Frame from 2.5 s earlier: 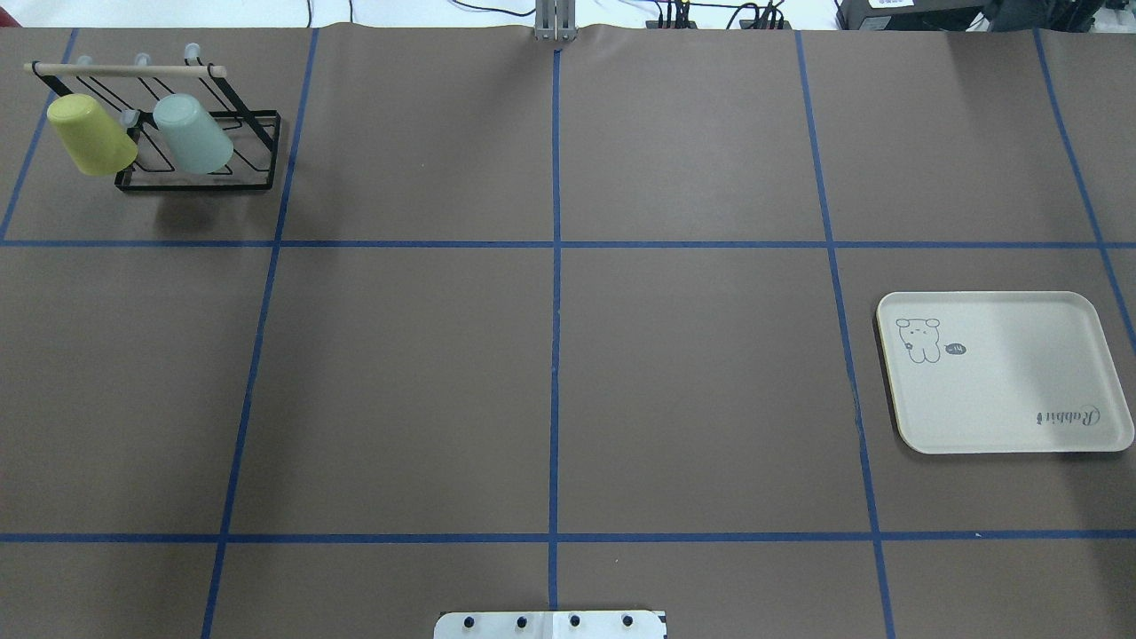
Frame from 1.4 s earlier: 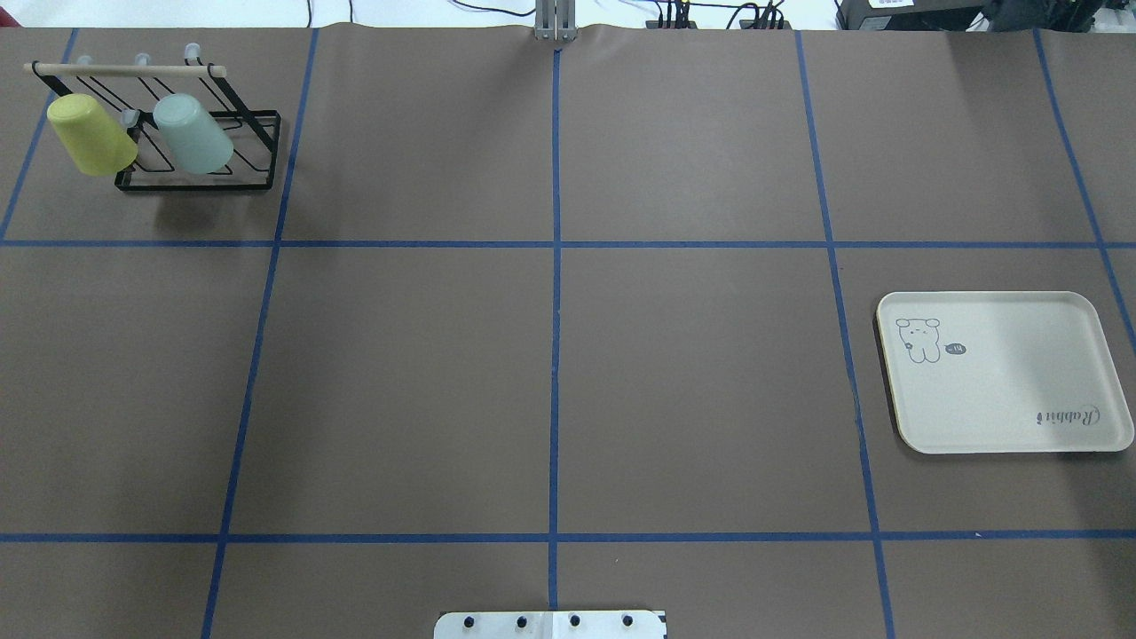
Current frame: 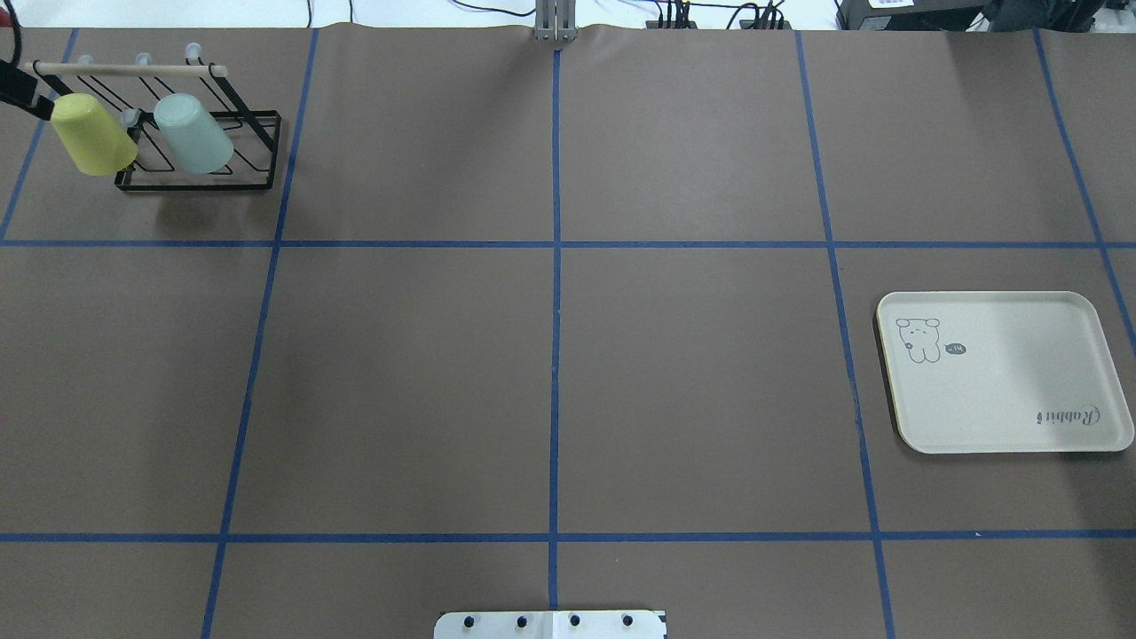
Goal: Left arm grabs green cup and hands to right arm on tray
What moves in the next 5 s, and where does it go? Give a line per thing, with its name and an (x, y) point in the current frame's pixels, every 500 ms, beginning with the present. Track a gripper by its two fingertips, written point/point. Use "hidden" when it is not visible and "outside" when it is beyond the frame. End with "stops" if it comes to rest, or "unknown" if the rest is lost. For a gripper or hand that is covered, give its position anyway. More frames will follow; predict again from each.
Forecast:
pale green cup: (192, 133) (192, 133) (192, 133) (192, 135) (195, 135) (197, 135) (200, 132) (190, 101) (213, 90) (243, 84) (285, 84)
robot's left gripper: outside/(51, 111) (92, 84)/(159, 96) (135, 100)/(201, 115) (146, 110)/(208, 126) (150, 113)/(212, 129) (159, 118)/(215, 132) (171, 117)/(214, 127) (159, 85)/(204, 94) (149, 47)/(198, 57) (185, 50)/(235, 51) (248, 75)/(292, 65)

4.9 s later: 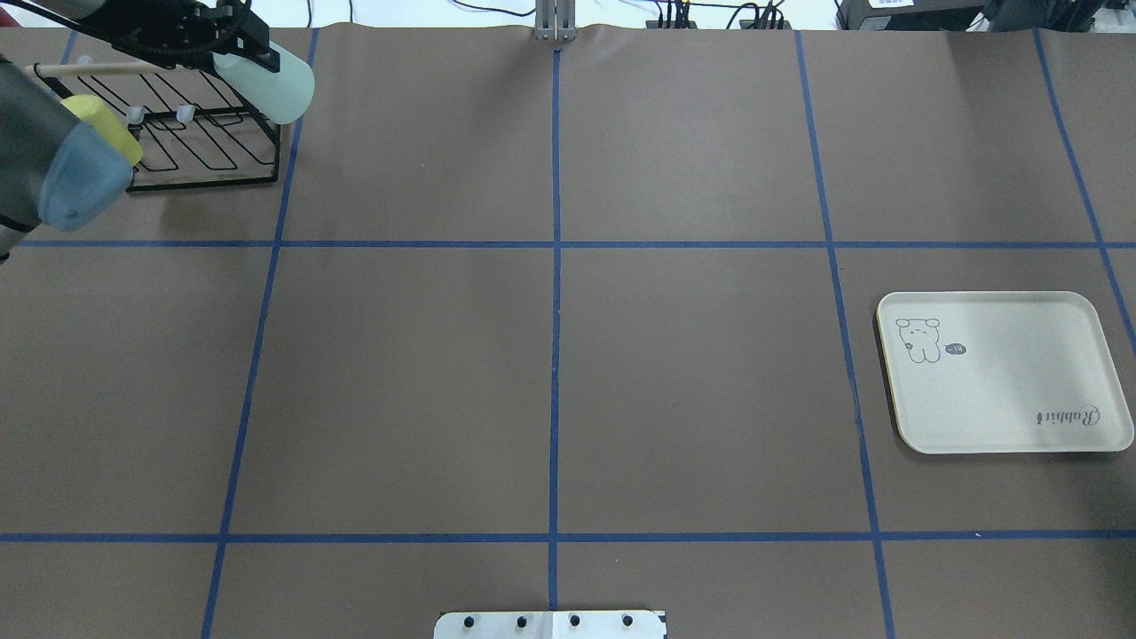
pale green cup: (264, 80) (335, 93) (409, 130) (469, 190) (503, 228) (527, 255) (542, 273) (552, 288) (566, 295) (577, 300) (582, 300)
robot's left gripper: (230, 70)/(276, 64) (304, 94)/(343, 72) (380, 142)/(410, 109) (439, 202)/(463, 162) (475, 251)/(495, 207) (496, 272)/(512, 221) (513, 298)/(531, 249) (519, 307)/(538, 258) (531, 312)/(551, 263) (543, 316)/(564, 266) (546, 320)/(567, 271)
robot's right gripper: outside (1074, 210)/(1131, 234) (998, 192)/(1035, 226) (943, 201)/(960, 238) (863, 216)/(857, 258) (835, 236)/(795, 290) (741, 245)/(706, 305) (655, 230)/(635, 295) (632, 220)/(616, 288) (619, 215)/(606, 285) (598, 221)/(592, 275)

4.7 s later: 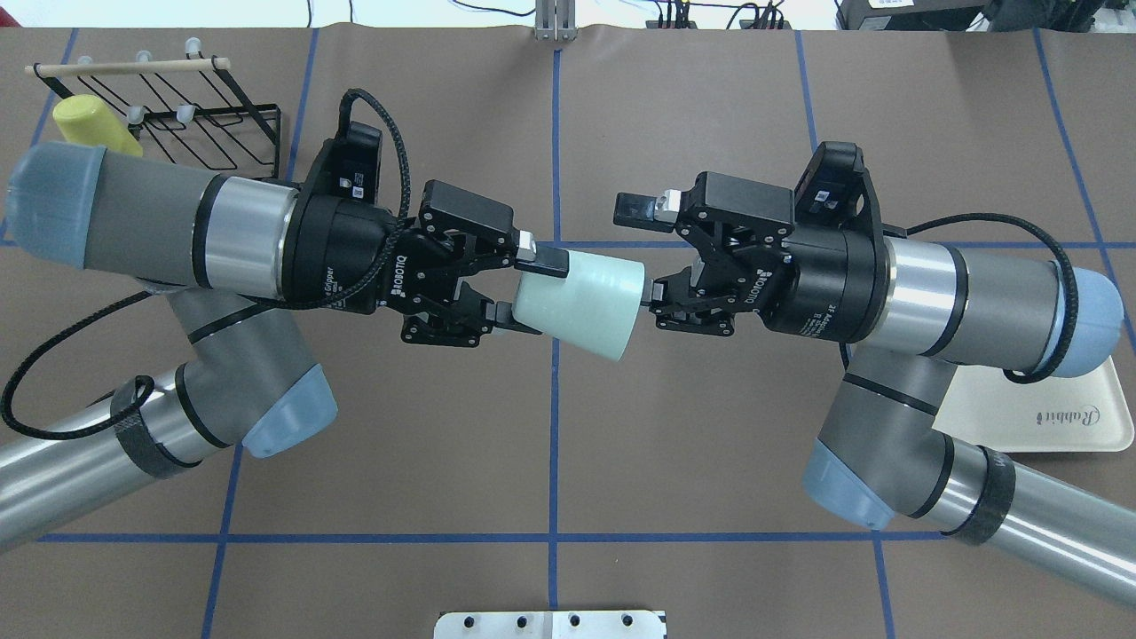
pale green cup: (580, 302) (583, 299) (592, 288) (603, 269) (646, 218) (733, 211) (819, 204) (908, 208) (1008, 261) (1049, 303) (1065, 331)
robot's left gripper: (544, 318)/(566, 269) (546, 320)/(568, 271) (542, 321)/(571, 252) (537, 310)/(566, 238) (513, 291)/(545, 221) (451, 241)/(499, 183) (390, 184)/(448, 144) (289, 138)/(356, 124) (58, 119)/(130, 142) outside outside
robot's right gripper: (611, 213)/(601, 282) (590, 233)/(586, 266) (593, 242)/(592, 259) (606, 245)/(606, 248) (644, 188)/(645, 191) (733, 137)/(735, 140) (795, 140)/(797, 142) (873, 196)/(876, 197) (968, 260)/(972, 260) (1019, 309)/(1022, 308) (1040, 336)/(1043, 336)

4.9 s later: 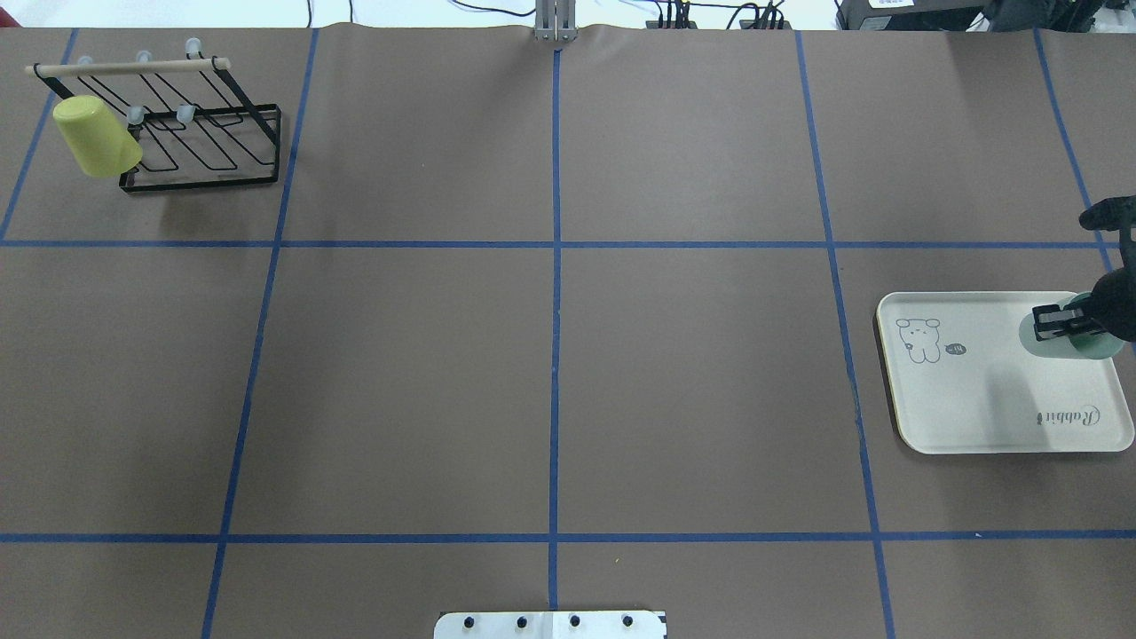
pale green cup: (1072, 328) (1047, 338) (1003, 344) (990, 344) stops
robot's right gripper: (1038, 330)/(1041, 330) (1022, 342)/(1025, 342) (974, 349)/(977, 348) (955, 337)/(1003, 335) (1008, 297)/(1087, 290) outside outside outside outside outside outside

